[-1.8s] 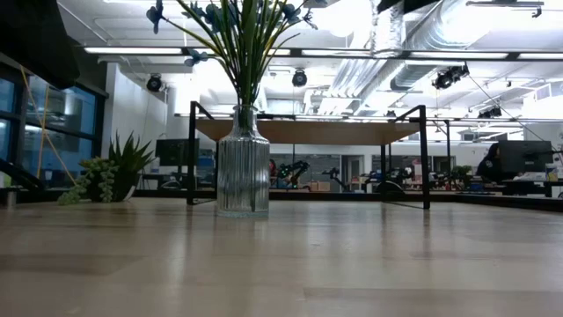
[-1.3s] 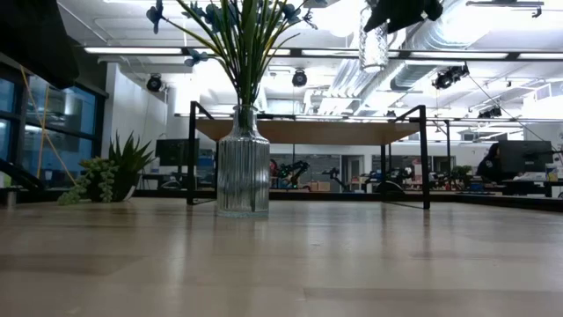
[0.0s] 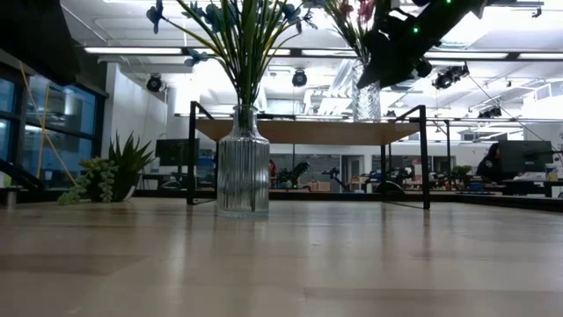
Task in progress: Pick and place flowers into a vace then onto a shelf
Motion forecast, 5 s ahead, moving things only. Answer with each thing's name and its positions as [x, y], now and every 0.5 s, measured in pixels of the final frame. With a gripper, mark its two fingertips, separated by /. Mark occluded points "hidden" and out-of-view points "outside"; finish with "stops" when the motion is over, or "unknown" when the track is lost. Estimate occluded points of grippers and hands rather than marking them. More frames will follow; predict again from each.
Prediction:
robot's left gripper: [67, 85]/[73, 74] [67, 84]/[74, 72] [67, 84]/[74, 72] [68, 81]/[75, 69] [68, 81]/[75, 69] [69, 81]/[75, 68] [69, 81]/[75, 68] [69, 81]/[76, 68] [69, 79]/[75, 66] [81, 131]/[90, 120] [131, 151]/[141, 146]
robot's right gripper: [357, 91]/[370, 94] [360, 94]/[372, 96] [360, 94]/[372, 97] [359, 104]/[372, 107] [359, 105]/[373, 108] [363, 112]/[377, 115] [371, 108]/[385, 111] [407, 89]/[413, 102] [466, 17]/[455, 55] outside/[464, 31] outside/[469, 24]

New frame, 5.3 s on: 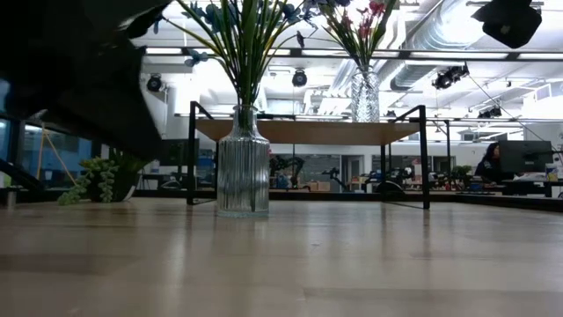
robot's left gripper: [149, 161]/[161, 158] [166, 148]/[190, 137] [191, 172]/[225, 169] [219, 149]/[254, 140] [247, 114]/[279, 110] [244, 110]/[277, 104] [219, 107]/[249, 108] [225, 118]/[255, 120] [236, 116]/[266, 117] stops

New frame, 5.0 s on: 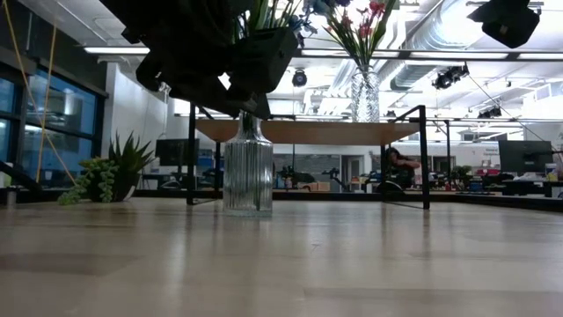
robot's left gripper: [238, 117]/[267, 119] [238, 118]/[268, 120] [237, 123]/[266, 126] [233, 119]/[274, 124] [236, 115]/[278, 122] [244, 104]/[284, 111] [228, 112]/[273, 112] [217, 140]/[263, 138] [223, 157]/[269, 155] [225, 163]/[269, 163] [220, 172]/[263, 172]

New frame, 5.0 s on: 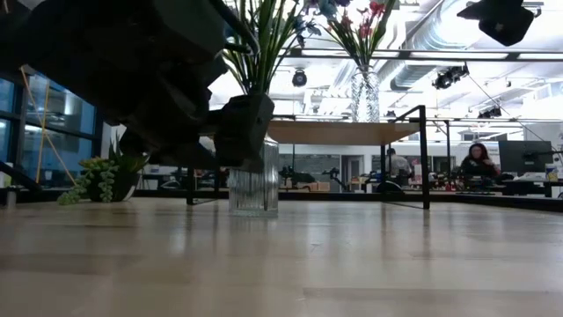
robot's left gripper: [220, 171]/[263, 171] [223, 171]/[266, 172] [226, 171]/[270, 170] [225, 171]/[272, 170] [228, 167]/[270, 168] [226, 166]/[273, 168] [227, 159]/[274, 163] [232, 159]/[279, 161] [235, 166]/[282, 169] [235, 167]/[282, 169] [240, 171]/[277, 171]

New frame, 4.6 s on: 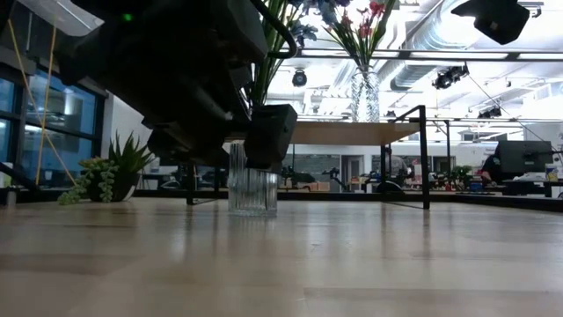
ribbed glass vase: [253, 166] [260, 160] [267, 154] [274, 148] [268, 89] [263, 31] [257, 0] [252, 0] [247, 5] [243, 14] [239, 22]
blue flower bouquet: [257, 62] [264, 55] [271, 48] [278, 41] hidden hidden hidden hidden hidden hidden hidden
robot's left gripper: [235, 170]/[282, 172] [242, 171]/[279, 171] [246, 174]/[283, 171] [260, 159]/[298, 157] [268, 129]/[308, 125] [251, 43]/[290, 26] outside outside outside [221, 19]/[250, 13] [221, 36]/[249, 33]
robot's right gripper: outside/[449, 20] outside/[451, 19] outside/[451, 19] outside/[451, 19] outside/[453, 18] outside/[453, 16] outside/[453, 11] outside/[454, 1] stops

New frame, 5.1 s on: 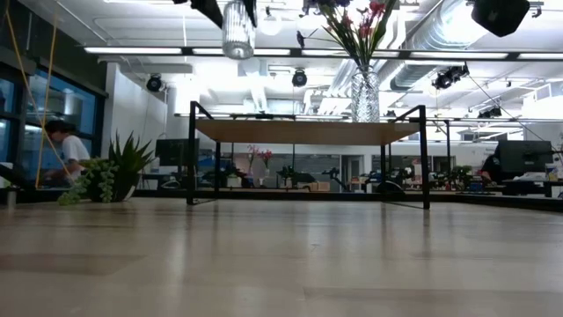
ribbed glass vase: [238, 24] [251, 41] [249, 56] [244, 64] [243, 75] [245, 86] [247, 95] stops
blue flower bouquet: hidden hidden [252, 2] [249, 7] [242, 16] [244, 27] [246, 36] stops
robot's left gripper: [225, 35]/[253, 31] [239, 49]/[266, 45] [237, 64]/[265, 61] [233, 70]/[261, 68] [232, 81]/[260, 77] [236, 90]/[263, 87] [236, 106]/[262, 102] [237, 107]/[263, 104] stops

